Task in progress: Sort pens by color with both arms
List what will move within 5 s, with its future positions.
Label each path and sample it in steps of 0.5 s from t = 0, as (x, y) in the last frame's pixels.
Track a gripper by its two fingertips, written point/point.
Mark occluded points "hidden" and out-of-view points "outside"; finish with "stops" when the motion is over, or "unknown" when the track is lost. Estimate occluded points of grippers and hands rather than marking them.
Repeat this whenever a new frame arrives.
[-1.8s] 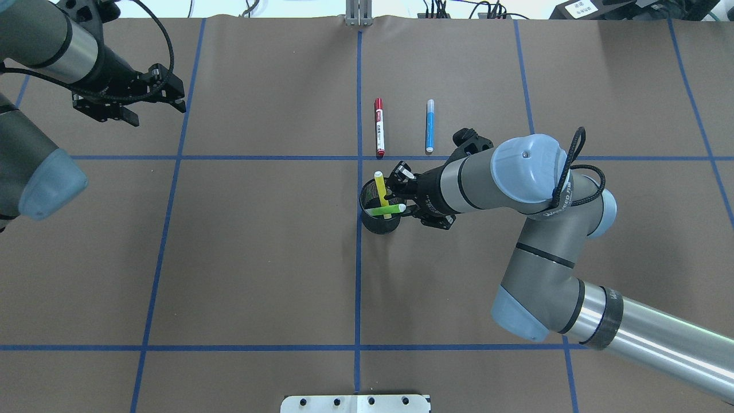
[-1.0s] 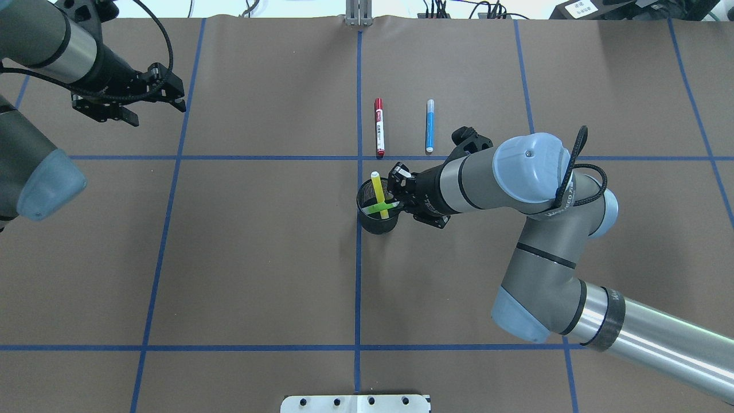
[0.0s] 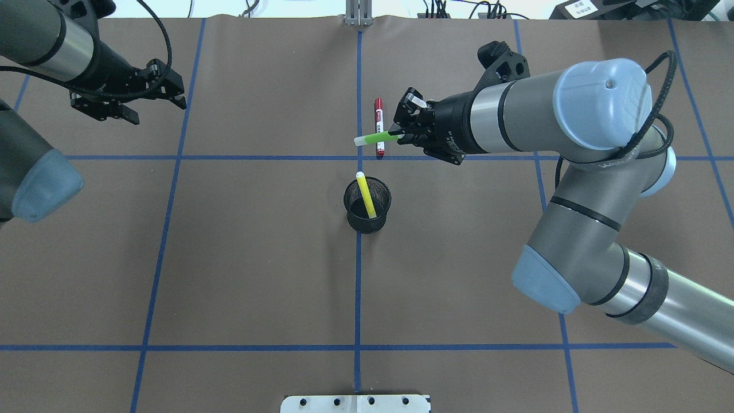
green marker: (378, 138) (364, 100) (341, 86) hidden (332, 114) (335, 118) (338, 125) stops
robot's left gripper: (139, 119)/(182, 105) (135, 116)/(179, 102) (133, 115)/(177, 101) (135, 114)/(178, 99) (136, 114)/(179, 98) (136, 114)/(180, 97) (137, 113)/(180, 96) (137, 114)/(181, 97) (139, 116)/(182, 98) (172, 125)/(215, 104) (246, 148)/(291, 127)
robot's right gripper: (392, 130)/(399, 136) (362, 92)/(370, 95) (336, 90)/(344, 91) (330, 101)/(338, 101) (327, 111)/(335, 110) (330, 114)/(337, 112) (332, 120)/(340, 118) (327, 122)/(347, 116) (319, 126)/(361, 115) (386, 110)/(431, 101) (492, 117)/(536, 112)

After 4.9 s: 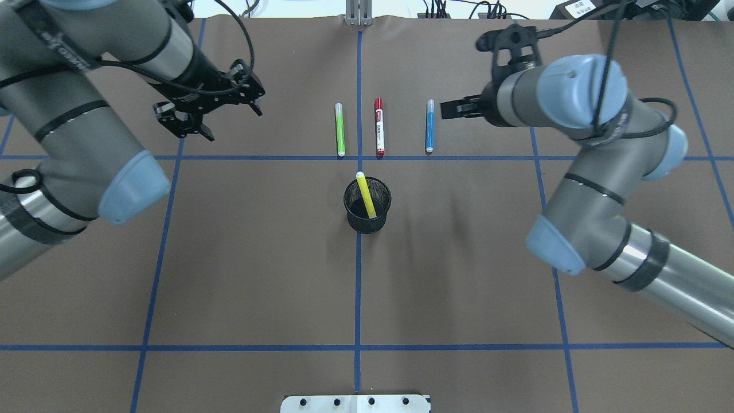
yellow marker: (366, 196) (366, 196) (366, 196) (366, 196) (366, 196) (366, 196) (365, 196) (365, 196) (369, 191) (361, 156) (332, 107)
robot's left gripper: (231, 142)/(275, 120) (299, 162)/(345, 144) (332, 174)/(377, 158) (342, 178)/(385, 163) (347, 181)/(386, 168) (349, 189)/(381, 178) (352, 189)/(377, 181) (355, 188)/(373, 182) (362, 183)/(370, 180) (356, 147)/(366, 144) (324, 90)/(334, 86)
robot's right gripper: (473, 114)/(517, 109) (548, 132)/(590, 127) (559, 138)/(601, 133) (575, 135)/(615, 135) (580, 133)/(618, 134) stops

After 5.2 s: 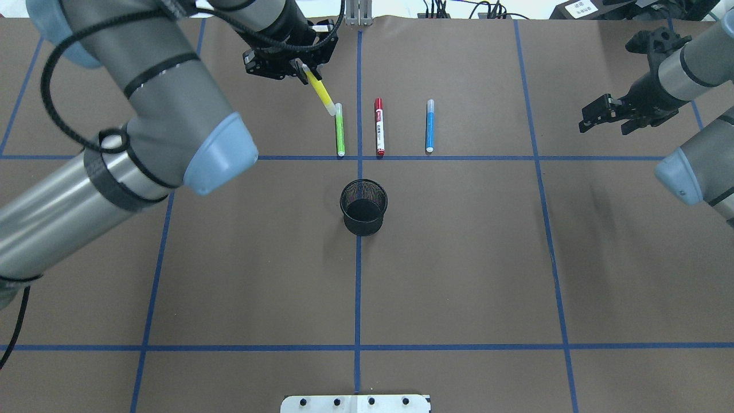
yellow marker: (319, 88) hidden hidden (281, 97) (277, 107) (274, 116) (269, 129) stops
robot's left gripper: (309, 80)/(319, 77) (298, 83)/(307, 80) (289, 80)/(297, 77) (281, 96)/(288, 93) (282, 101)/(289, 98) (282, 102)/(290, 99) (274, 108)/(308, 97) (276, 99)/(317, 88) (198, 81)/(247, 81) (53, 84)/(105, 94) outside/(6, 126)
robot's right gripper: (581, 130)/(620, 131) (584, 125)/(624, 126) (586, 119)/(627, 120) (586, 117)/(628, 118) (586, 117)/(627, 118) (586, 117)/(628, 118) (586, 116)/(627, 117) (584, 113)/(626, 114) (606, 80)/(649, 84) (671, 75)/(718, 73) (727, 99)/outside

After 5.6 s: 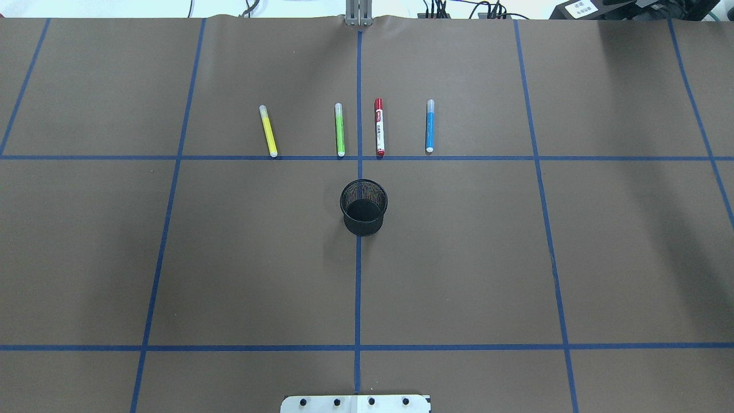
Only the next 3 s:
robot's right gripper: outside outside (732, 124)/outside (729, 127)/outside outside outside outside

